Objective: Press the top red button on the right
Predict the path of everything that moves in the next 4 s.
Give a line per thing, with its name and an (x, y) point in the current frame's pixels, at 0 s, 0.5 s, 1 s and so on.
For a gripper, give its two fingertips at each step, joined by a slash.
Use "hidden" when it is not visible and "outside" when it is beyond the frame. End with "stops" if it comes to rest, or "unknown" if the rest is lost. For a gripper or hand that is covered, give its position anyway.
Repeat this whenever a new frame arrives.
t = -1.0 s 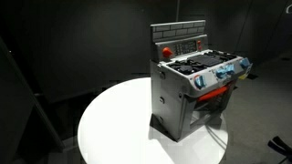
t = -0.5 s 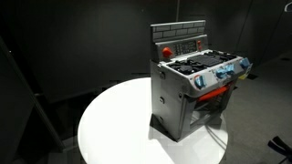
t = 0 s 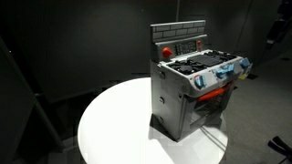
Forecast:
black robot gripper: (268, 49)/(278, 43) (243, 45)/(254, 39) (224, 43)/(236, 38) (214, 44)/(226, 38) (203, 44)/(216, 39) (203, 44)/(216, 39) (202, 44)/(215, 39) (210, 44)/(222, 40) (224, 45)/(236, 41)

